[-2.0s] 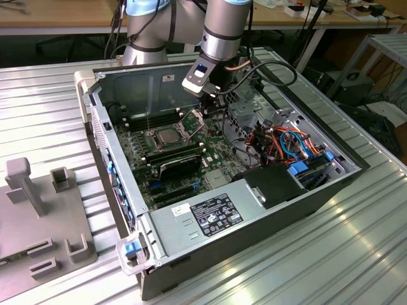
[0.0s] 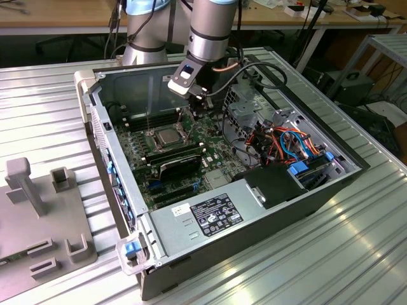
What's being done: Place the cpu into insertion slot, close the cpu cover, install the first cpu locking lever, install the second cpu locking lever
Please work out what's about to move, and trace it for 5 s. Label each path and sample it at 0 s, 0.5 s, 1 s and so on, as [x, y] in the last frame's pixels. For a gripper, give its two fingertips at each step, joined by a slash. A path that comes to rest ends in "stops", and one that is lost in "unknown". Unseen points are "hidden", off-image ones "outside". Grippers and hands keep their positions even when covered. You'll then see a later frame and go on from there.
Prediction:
metal CPU cover: [186, 123] [183, 124] [177, 129] [169, 137] stops
gripper: [195, 119]/[194, 118] [191, 119]/[190, 119] [188, 120]/[188, 120] [186, 120]/[186, 120] [185, 121]/[185, 121] [183, 122]/[183, 121] [179, 123]/[178, 122] [173, 124]/[173, 124] [169, 125]/[169, 125] stops

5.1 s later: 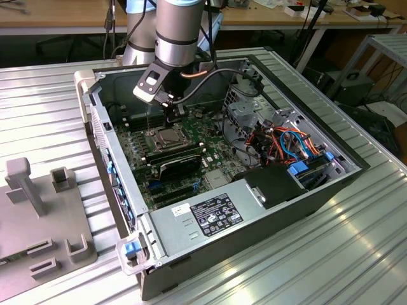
gripper: [169, 125]/[169, 125] [169, 125]/[169, 125] [169, 125]/[169, 125] [170, 121]/[170, 121] [170, 117]/[170, 117] [171, 114]/[171, 114] stops

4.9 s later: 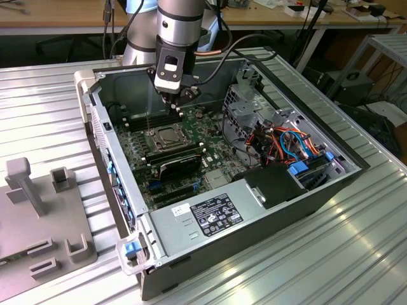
gripper: [171, 113]/[171, 113] [171, 113]/[171, 113] [171, 113]/[171, 113] [165, 114]/[165, 114] [161, 114]/[161, 114] [155, 115]/[155, 115] [153, 115]/[153, 115] [152, 115]/[152, 115] [150, 115]/[150, 115] [142, 115]/[142, 115] [142, 116]/[142, 116]

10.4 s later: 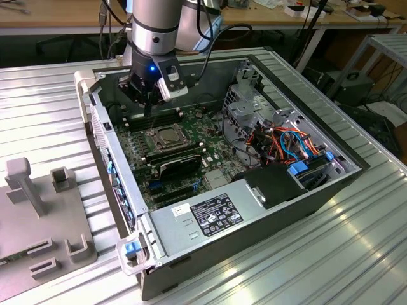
gripper: [148, 114]/[148, 114] [148, 114]/[148, 114] [148, 114]/[148, 114] [148, 114]/[148, 114] [148, 114]/[148, 114] [148, 115]/[148, 115] [151, 116]/[151, 116] [152, 118]/[152, 118] [159, 118]/[158, 118] [162, 117]/[162, 117] [162, 117]/[162, 117]

